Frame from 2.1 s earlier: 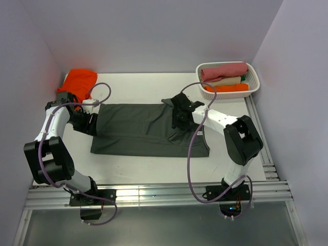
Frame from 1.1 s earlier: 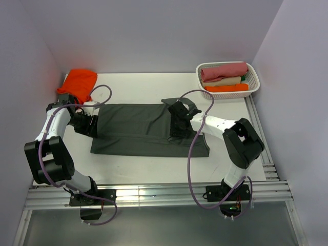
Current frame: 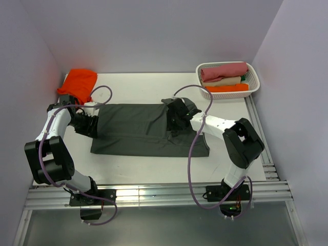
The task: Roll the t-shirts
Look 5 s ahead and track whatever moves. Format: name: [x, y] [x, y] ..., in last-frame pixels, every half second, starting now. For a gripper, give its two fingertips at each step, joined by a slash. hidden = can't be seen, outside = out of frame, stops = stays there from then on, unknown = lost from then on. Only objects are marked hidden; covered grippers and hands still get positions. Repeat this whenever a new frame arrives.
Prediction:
robot's left gripper: [92, 135]/[98, 137] [92, 135]/[98, 137] [92, 136]/[98, 138] [93, 136]/[99, 138] [91, 110]/[98, 111] [96, 104]/[104, 105] [102, 103]/[107, 104] [105, 103]/[105, 103] [105, 103]/[105, 103] [103, 98]/[103, 98] [100, 105]/[100, 105]
robot's right gripper: [167, 129]/[172, 129] [170, 129]/[176, 129] [176, 140]/[181, 141] [177, 138]/[183, 139] [183, 105]/[188, 107] [195, 103]/[200, 104] [194, 104]/[200, 106] [194, 104]/[195, 104] [195, 106]/[195, 106] [196, 102]/[196, 102] [199, 109]/[199, 109]

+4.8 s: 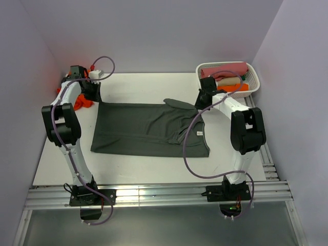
dark grey t-shirt: [150, 130] [150, 133] [150, 134] stops
robot's left gripper: [102, 101]/[102, 101] [98, 109]/[98, 109] [97, 114]/[97, 114] [97, 120]/[97, 120] [97, 125]/[97, 125] [93, 127]/[99, 129] [89, 120]/[96, 122] [88, 118]/[95, 120] [88, 118]/[94, 120] [89, 119]/[95, 121] [89, 121]/[95, 122]
robot's right gripper: [198, 108]/[198, 108] [201, 115]/[201, 115] [201, 121]/[201, 121] [201, 127]/[201, 127] [201, 129]/[201, 129] [199, 128]/[204, 130] [187, 106]/[191, 107] [180, 109]/[185, 110] [183, 112]/[183, 112] [183, 116]/[183, 116] [187, 134]/[187, 134]

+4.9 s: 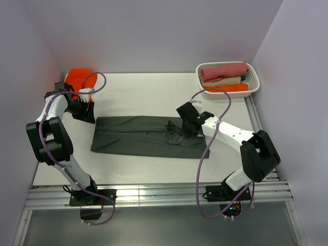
robot's left gripper: [89, 120]/[95, 122] [89, 121]/[95, 123] [89, 122]/[95, 124] [90, 122]/[95, 124] [92, 123]/[97, 124] [91, 123]/[97, 125] [93, 125]/[99, 126] [93, 117]/[99, 117] stops
robot's right gripper: [186, 132]/[186, 132] [186, 144]/[188, 144] [179, 131]/[183, 132] [169, 131]/[170, 131] [164, 137]/[165, 138] [171, 126]/[172, 126] [195, 135]/[195, 135] [195, 132]/[200, 134] [195, 124]/[203, 128] [200, 132]/[207, 135] [203, 133]/[203, 133]

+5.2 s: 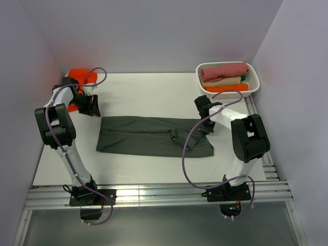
dark grey t-shirt: [155, 136] [179, 137] stops
robot's left gripper: [94, 115]/[101, 115] [94, 115]/[101, 116] [109, 112]/[115, 112] [123, 115]/[128, 115] [128, 117]/[133, 116] [131, 119]/[133, 119] [127, 125]/[127, 125] [120, 129]/[120, 129] [122, 125]/[122, 125] [128, 123]/[130, 123] [130, 122]/[134, 125]
robot's right gripper: [206, 134]/[206, 134] [228, 134]/[233, 136] [186, 126]/[193, 128] [122, 136]/[129, 137] [121, 145]/[127, 145] [123, 146]/[125, 147] [123, 154]/[123, 154] [121, 159]/[121, 159] [121, 155]/[121, 155] [128, 155]/[128, 155] [133, 157]/[133, 157]

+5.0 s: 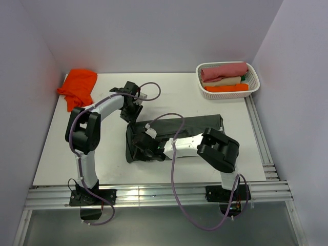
robot's left gripper: [130, 122]/[134, 125] [128, 113]/[136, 116] [120, 128]/[123, 129] [125, 131]/[127, 131] [132, 133]/[134, 134] [135, 133]/[137, 134] [137, 133]/[138, 134] [137, 132]/[139, 133] [137, 129]/[140, 130] [133, 126]/[135, 127] [127, 125]/[129, 125]
robot's right gripper: [133, 157]/[133, 157] [134, 158]/[134, 158] [136, 157]/[136, 157] [136, 155]/[139, 156] [128, 142]/[132, 143] [126, 147]/[130, 148] [131, 154]/[135, 154] [130, 154]/[136, 154] [129, 155]/[135, 155] [132, 157]/[135, 156] [133, 157]/[135, 157]

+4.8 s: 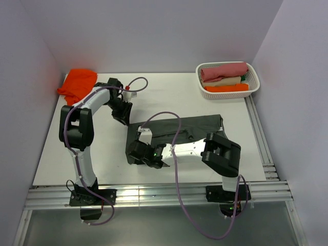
dark grey t-shirt: [177, 138] [177, 138] [177, 138] [177, 138] [177, 138] [177, 138] [177, 138] [177, 138] [169, 143] stops
robot's left gripper: [127, 124]/[129, 125] [127, 127]/[131, 128] [130, 127]/[132, 128] [130, 127]/[133, 127] [127, 116]/[134, 117] [128, 123]/[134, 123] [130, 129]/[136, 129] [131, 130]/[133, 129] [124, 127]/[124, 127] [116, 122]/[123, 123] [110, 131]/[118, 131]
robot's right gripper: [134, 158]/[137, 157] [133, 157]/[134, 157] [135, 161]/[135, 161] [137, 163]/[138, 163] [124, 148]/[129, 148] [126, 150]/[133, 150] [127, 152]/[135, 151] [130, 155]/[135, 154] [121, 157]/[122, 157] stops

